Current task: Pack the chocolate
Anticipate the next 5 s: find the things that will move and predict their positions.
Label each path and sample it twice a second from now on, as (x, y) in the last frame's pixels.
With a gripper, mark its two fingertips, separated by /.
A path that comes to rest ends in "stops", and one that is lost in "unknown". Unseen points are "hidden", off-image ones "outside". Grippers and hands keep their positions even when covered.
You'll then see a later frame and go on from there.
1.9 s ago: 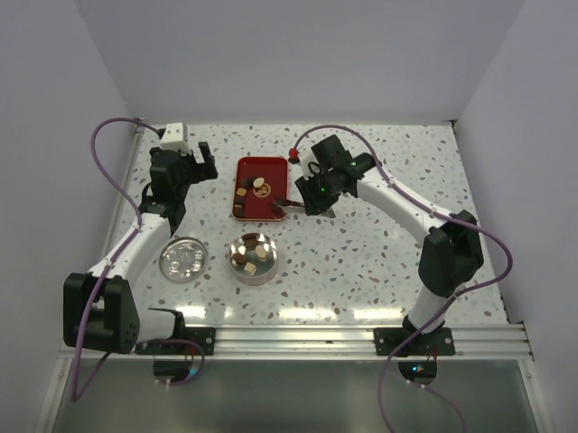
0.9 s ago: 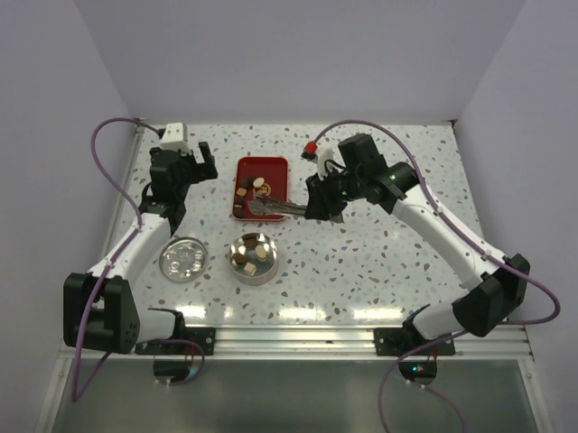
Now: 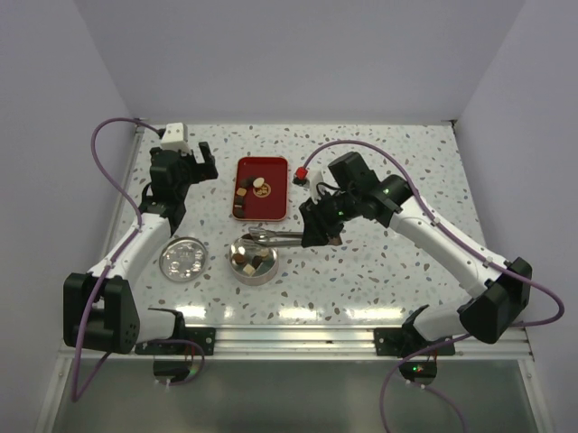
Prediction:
metal tongs: (291, 237) (284, 222) (274, 204) (268, 196) (267, 196) (266, 195) (266, 192) (270, 197) (278, 205) (285, 224) (288, 234)
dark square chocolate: (239, 200) (239, 200) (239, 200) (239, 200) (239, 200) (239, 197) (238, 189) (242, 192) (245, 201) (248, 222) (250, 234)
robot's right gripper: (303, 244)/(309, 235) (296, 228)/(303, 220) (281, 206)/(289, 199) (278, 201)/(286, 194) (277, 201)/(285, 194) (277, 202)/(283, 197) (277, 199)/(282, 195) (281, 197)/(286, 192) (293, 208)/(298, 203) (301, 232)/(305, 227) (303, 239)/(307, 233)

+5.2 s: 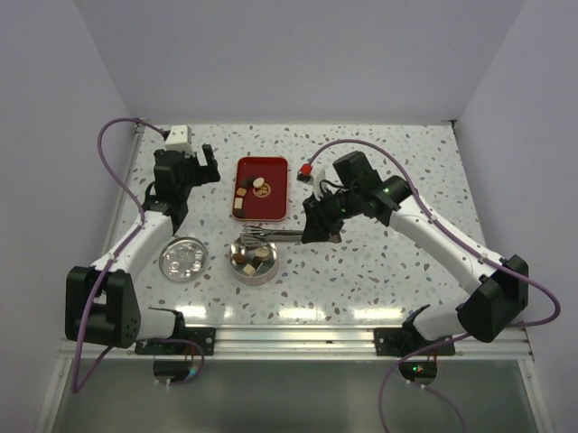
metal tongs: (288, 235) (287, 237) (284, 217) (280, 193) (281, 183) (284, 182) (287, 182) (290, 183) (292, 184) (294, 184) (288, 193)
dark square chocolate: (250, 235) (250, 254) stops
white oval chocolate: (258, 182) (258, 182) (258, 182) (258, 182) (259, 182) (261, 180) (265, 178) (267, 178) (271, 176) (269, 176) (258, 186)
robot's right gripper: (303, 240)/(307, 234) (302, 241)/(307, 235) (296, 225)/(301, 219) (290, 185)/(296, 181) (291, 188)/(298, 183) (295, 186)/(302, 180) (295, 188)/(302, 183) (297, 188)/(304, 183) (300, 190)/(305, 186) (302, 185)/(307, 181) (302, 199)/(307, 194)

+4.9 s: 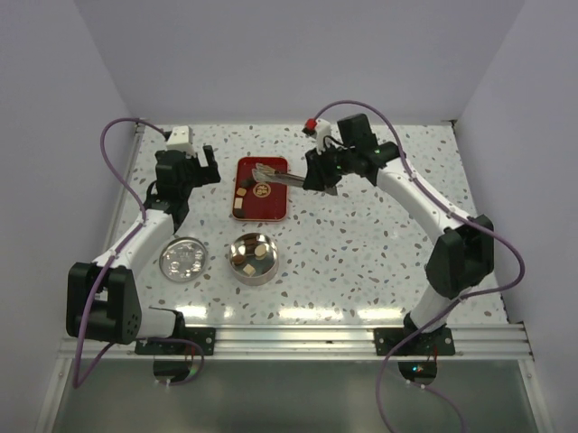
metal tongs: (292, 180) (287, 216) (291, 239) (293, 242) (292, 236) (286, 212) (280, 184) (278, 179) (279, 181) stops
white oval chocolate: (262, 170) (254, 213) (254, 241) (255, 262) stops
robot's right gripper: (304, 187)/(309, 182) (300, 222)/(304, 217) (305, 242)/(309, 237) (306, 245)/(311, 238) (306, 241)/(311, 234) (297, 215)/(303, 209) (292, 189)/(299, 185) stops

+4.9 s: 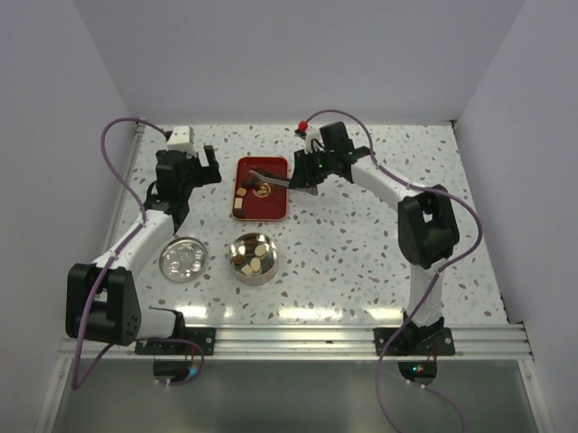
metal tongs: (282, 181) (286, 175) (295, 194) (289, 218) (288, 227) (286, 217) (278, 190) (273, 183) stops
dark chocolate piece: (256, 176) (260, 166) (266, 185) (256, 214) (254, 232) (258, 249) stops
robot's right gripper: (290, 186)/(296, 184) (296, 179)/(302, 176) (307, 199)/(312, 196) (301, 220)/(306, 216) (301, 235)/(307, 230) (301, 227)/(307, 222) (291, 192)/(298, 188) (283, 187)/(290, 183) stops

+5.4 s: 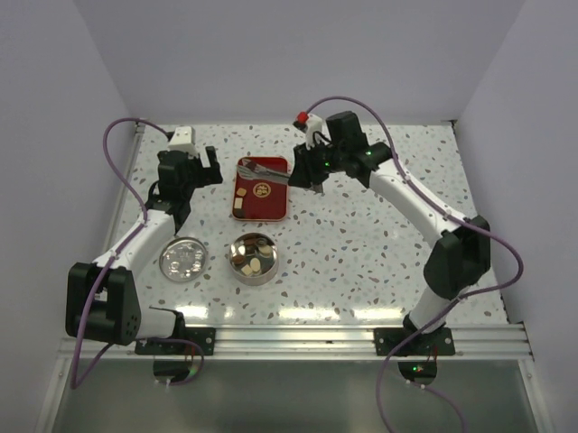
metal tongs: (277, 177) (288, 213) (292, 233) (284, 210) (277, 188) (278, 190) (278, 192) (277, 194) (275, 196) (272, 191) (271, 190)
dark chocolate piece: (247, 167) (250, 208) (252, 240) (251, 250) stops
robot's left gripper: (187, 166)/(218, 164) (181, 165)/(213, 161) (177, 166)/(209, 161) stops
robot's right gripper: (290, 183)/(295, 179) (304, 224)/(309, 220) (308, 239)/(315, 233) (298, 213)/(304, 208) (285, 193)/(292, 189) (285, 194)/(291, 189) (287, 193)/(293, 189) (286, 197)/(293, 193) (285, 202)/(291, 198) (279, 193)/(285, 189) (280, 192)/(285, 189)

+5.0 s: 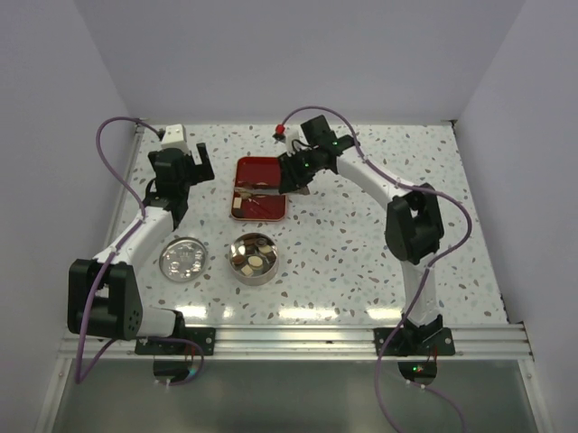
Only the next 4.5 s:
metal tongs: (271, 190) (275, 184) (277, 188) (278, 195) (280, 197) (281, 197) (281, 194) (280, 191) (304, 168) (327, 164)
caramel-coloured square chocolate: (245, 195) (249, 195) (249, 195) (249, 195) (250, 195) (251, 194) (254, 191) (277, 180) stops
robot's right gripper: (280, 191)/(285, 188) (286, 185)/(290, 181) (289, 191)/(295, 186) (288, 197)/(295, 192) (288, 199)/(295, 194) (289, 201)/(294, 198) (288, 197)/(293, 194) (289, 193)/(293, 189) (309, 171)/(314, 169) (333, 168)/(339, 167)

